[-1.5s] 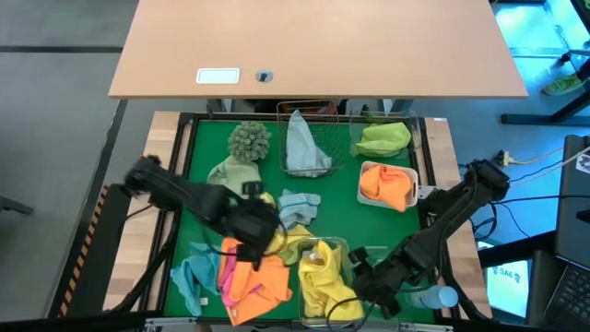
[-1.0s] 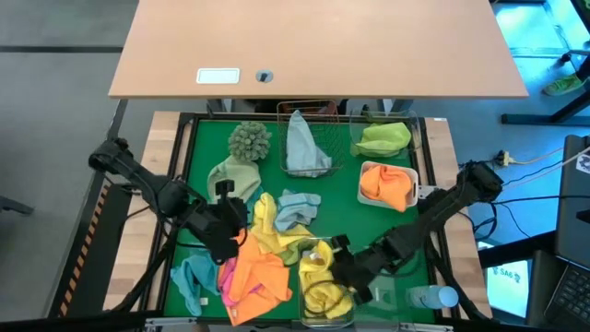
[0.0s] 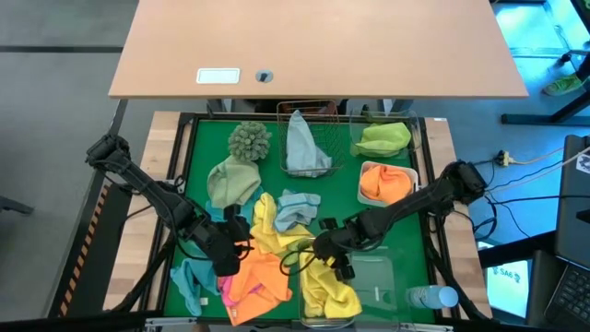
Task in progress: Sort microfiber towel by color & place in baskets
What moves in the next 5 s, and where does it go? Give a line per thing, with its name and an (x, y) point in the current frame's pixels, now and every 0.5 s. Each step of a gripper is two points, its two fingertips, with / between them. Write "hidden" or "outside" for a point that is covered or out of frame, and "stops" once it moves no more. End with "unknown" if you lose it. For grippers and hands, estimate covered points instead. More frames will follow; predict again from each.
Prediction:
orange towel: (258, 280) (258, 280) (258, 280) (258, 280) (258, 280) (260, 281) (272, 278) (294, 261) (298, 260) (312, 241) (360, 196)
pink towel: (237, 281) (237, 281) (237, 281) (237, 281) (237, 281) (237, 281) (246, 279) (277, 270) (268, 268) stops
robot's left gripper: (254, 240)/(254, 249) (252, 246)/(253, 255) (252, 266)/(253, 274) (255, 260)/(256, 268) (251, 265)/(252, 273) (257, 267)/(257, 268) (285, 245)/(285, 245) (303, 237)/(303, 237) (304, 237)/(304, 240) (285, 228)/(284, 237) (284, 227)/(282, 236)
robot's right gripper: (325, 264)/(322, 253) (330, 264)/(326, 253) (335, 260)/(330, 249) (334, 261)/(330, 249) (334, 260)/(330, 249) (333, 261)/(329, 249) (304, 248)/(302, 235) (299, 244)/(298, 231) (298, 240)/(298, 239) (319, 223)/(319, 222) (366, 179)/(366, 179)

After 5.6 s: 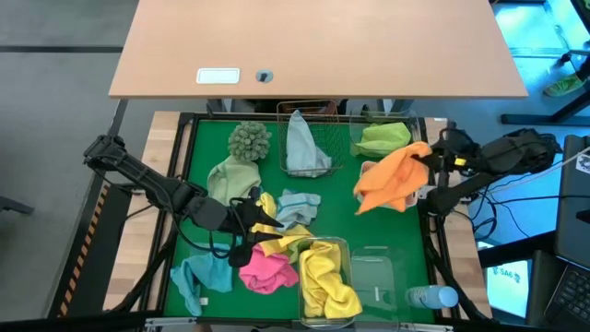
robot's right gripper: (406, 156)/(406, 155) (423, 141)/(423, 140) (423, 150)/(423, 149) (404, 175)/(404, 175) (388, 186)/(389, 186) (387, 190)/(387, 190) (382, 188)/(382, 188) (380, 187)/(381, 187) (375, 189)/(380, 184) (374, 184)/(380, 178) (379, 183)/(384, 177)

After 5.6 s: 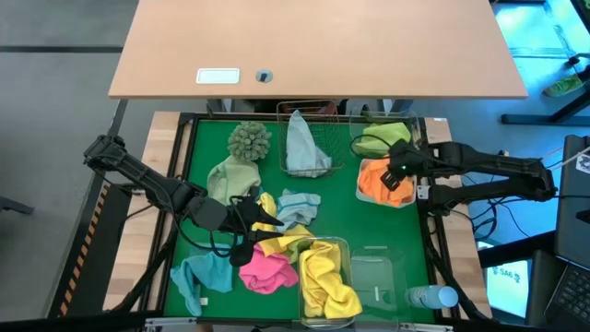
yellow towel: (274, 229) (274, 229) (274, 229) (274, 229) (274, 229) (274, 229) (274, 229) (274, 229) (275, 229) (278, 230) (288, 237)
robot's left gripper: (284, 226)/(283, 234) (284, 227)/(283, 236) (279, 235)/(278, 243) (272, 229)/(273, 236) (271, 230)/(272, 238) (266, 224)/(266, 230) (267, 215)/(268, 225) (266, 217)/(268, 229) (269, 226)/(269, 226) (277, 228)/(277, 228) (296, 236)/(296, 236)
robot's right gripper: (388, 166)/(394, 160) (390, 168)/(396, 162) (385, 176)/(391, 170) stops

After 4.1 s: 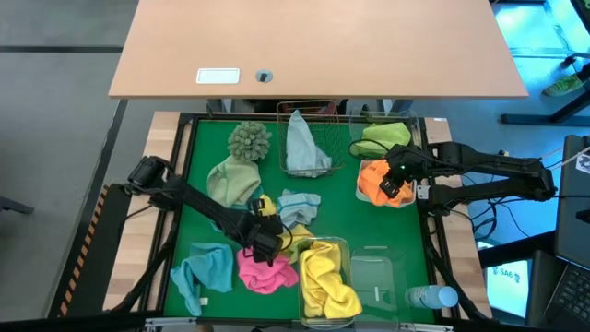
yellow towel: (276, 230) (278, 231) (294, 243) (314, 263) (319, 268) (324, 273) stops
robot's left gripper: (271, 226)/(271, 227) (280, 229)/(280, 229) (300, 239)/(300, 239) (312, 265)/(312, 265) (322, 281)/(322, 281) (326, 284)/(326, 289) (324, 263)/(324, 273) (299, 223)/(299, 232) (289, 227)/(287, 235) (289, 227)/(287, 234) (295, 217)/(294, 222)

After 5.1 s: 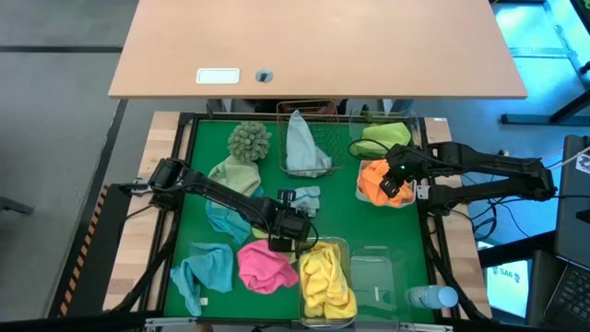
light blue towel: (301, 205) (304, 206) (318, 188) (309, 148) (301, 109) (304, 123) (308, 138) (312, 152) stops
robot's left gripper: (295, 218)/(294, 219) (301, 213)/(301, 213) (322, 175)/(322, 175) (317, 101)/(317, 101) (313, 74)/(313, 74) (309, 135)/(309, 135) (301, 147)/(303, 149) (295, 138)/(300, 147) (264, 166)/(269, 177) (251, 177)/(255, 187) (247, 177)/(252, 186)

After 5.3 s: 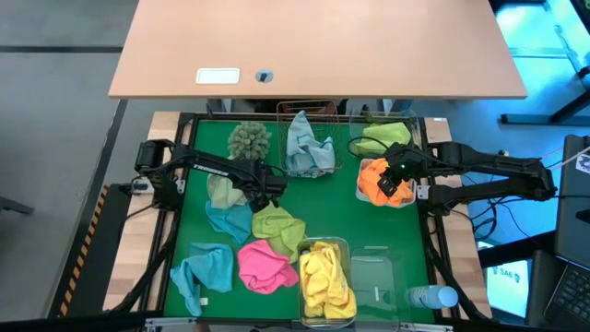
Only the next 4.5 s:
pale green towel: (233, 182) (237, 186) (273, 187) (302, 189) (311, 187) (316, 185) (322, 182) (332, 167) (343, 148) (371, 114)
robot's left gripper: (248, 180)/(251, 186) (252, 184)/(252, 185) (276, 174)/(276, 174) (297, 166)/(297, 166) (312, 163)/(312, 163) (315, 158)/(315, 158) (318, 160)/(318, 160) (320, 162)/(320, 164) (318, 172)/(319, 174) (315, 177)/(316, 178)
robot's right gripper: (381, 175)/(386, 169) (367, 173)/(371, 166) (348, 165)/(351, 157) (328, 166)/(328, 157) (320, 167)/(319, 158) (321, 171)/(319, 162) (319, 165)/(319, 156) (320, 161)/(320, 160) (344, 132)/(344, 132) (380, 87)/(380, 87)

